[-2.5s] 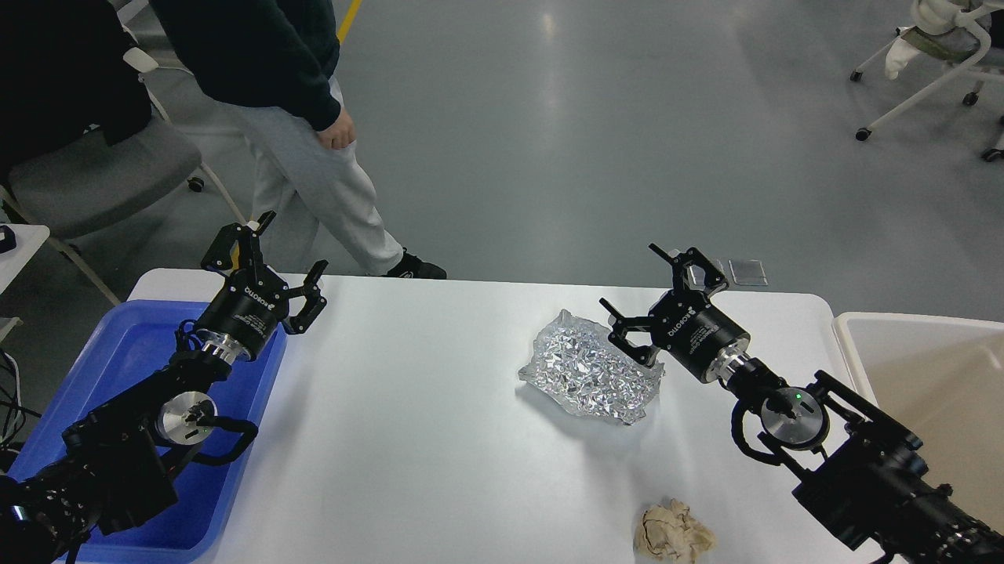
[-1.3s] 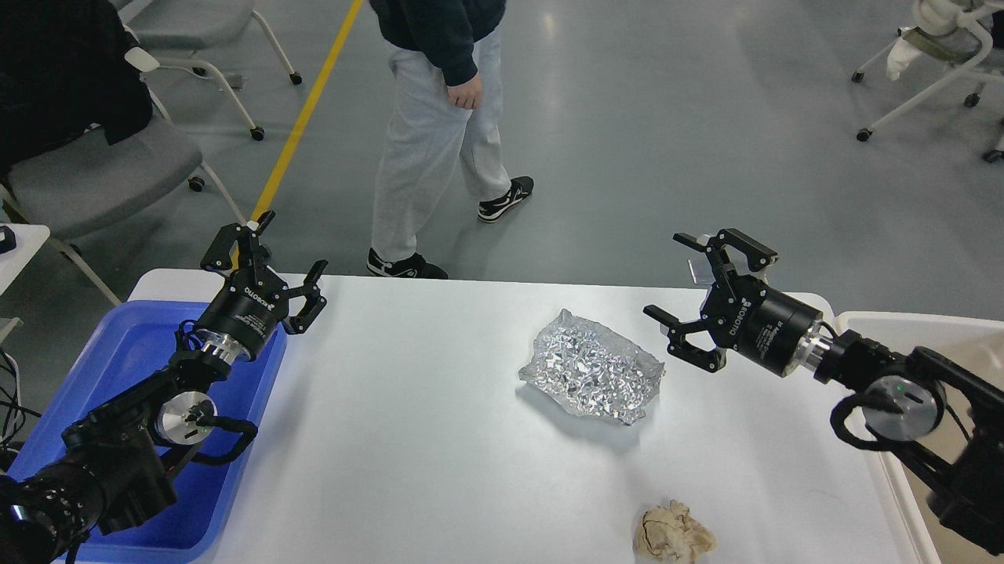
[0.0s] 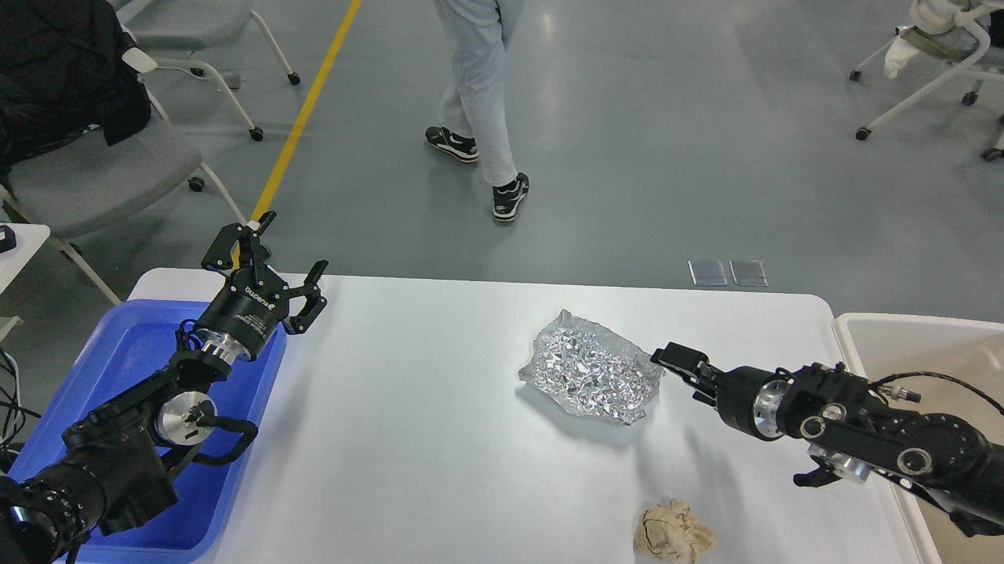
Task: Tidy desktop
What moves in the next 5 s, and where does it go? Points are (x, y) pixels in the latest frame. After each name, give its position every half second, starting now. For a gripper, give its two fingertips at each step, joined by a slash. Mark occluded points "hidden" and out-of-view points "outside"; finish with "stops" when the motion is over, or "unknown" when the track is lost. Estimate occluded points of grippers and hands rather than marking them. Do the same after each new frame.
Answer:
crumpled silver foil: (591, 368) (591, 368) (591, 368) (588, 370) (576, 378) (573, 385) (589, 341) (664, 280) (772, 238) (922, 244) (988, 328)
robot's right gripper: (655, 341)/(692, 375) (629, 357)/(668, 388) (620, 364)/(655, 390) (616, 370)/(640, 387) (629, 381)/(630, 381) (627, 378)/(627, 378) (641, 340)/(641, 340) (713, 288)/(713, 288) (853, 246)/(853, 246) outside outside

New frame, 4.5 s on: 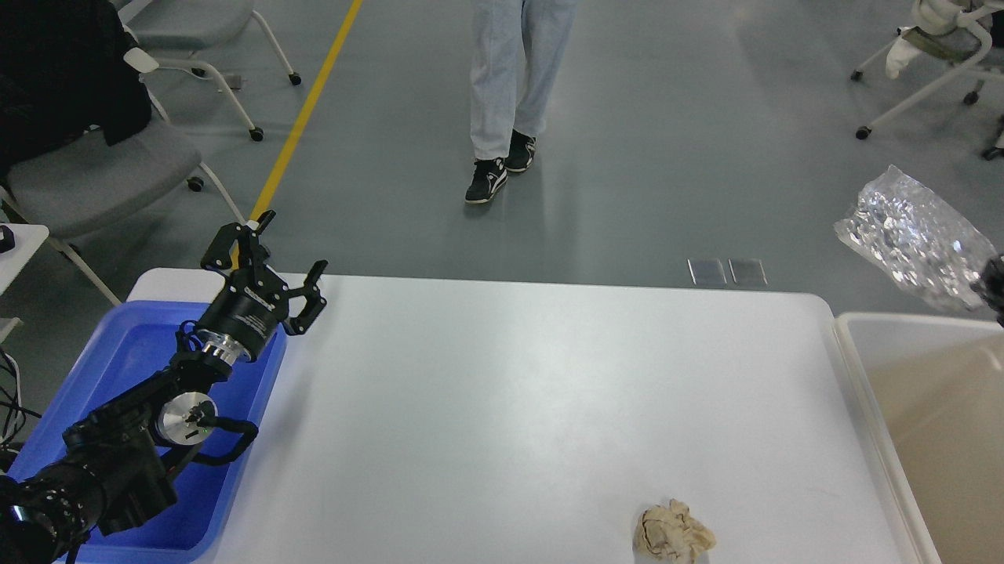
crumpled silver foil: (918, 238) (988, 324) (985, 394) (961, 444) hidden hidden hidden hidden hidden hidden hidden
robot's right gripper: outside outside outside outside outside (1001, 318)/(986, 379) (872, 179)/(845, 239) (782, 121)/(743, 181) (718, 116)/(678, 177) (664, 128)/(626, 188) (663, 135)/(619, 192)

